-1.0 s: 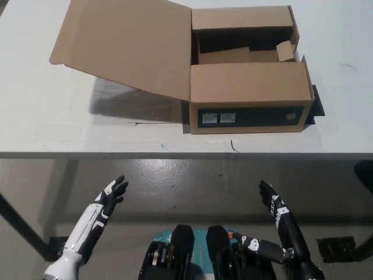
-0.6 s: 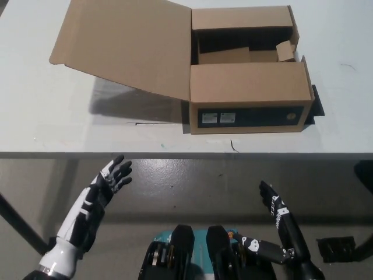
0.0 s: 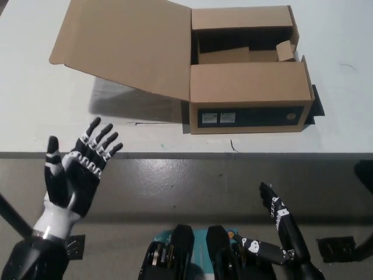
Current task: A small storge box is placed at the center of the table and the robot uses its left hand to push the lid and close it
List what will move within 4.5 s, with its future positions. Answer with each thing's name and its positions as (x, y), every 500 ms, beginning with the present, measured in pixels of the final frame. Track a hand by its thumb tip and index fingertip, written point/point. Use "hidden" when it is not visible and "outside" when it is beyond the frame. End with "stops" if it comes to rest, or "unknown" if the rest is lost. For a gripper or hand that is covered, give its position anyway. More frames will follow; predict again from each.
brown cardboard box lid: (127, 44) (127, 44) (127, 44) (130, 36) (155, 33) (203, 38) (241, 49) (256, 48) (256, 47) (261, 51)
left robot hand: (53, 138)/(99, 118) (27, 116)/(83, 102) (24, 99)/(85, 85) (44, 60)/(105, 51) (74, 26)/(130, 25) (121, 12)/(168, 13) (195, 40)/(223, 47) (218, 54)/(245, 56) (183, 84)/(234, 56) (119, 176)/(161, 143)
right robot hand: (234, 237)/(262, 183) (234, 238)/(262, 184) (231, 235)/(260, 180) (231, 233)/(260, 179) (230, 232)/(260, 178) (230, 231)/(260, 176) (232, 228)/(260, 172) (233, 229)/(259, 172) (233, 231)/(259, 175) (232, 232)/(258, 175)

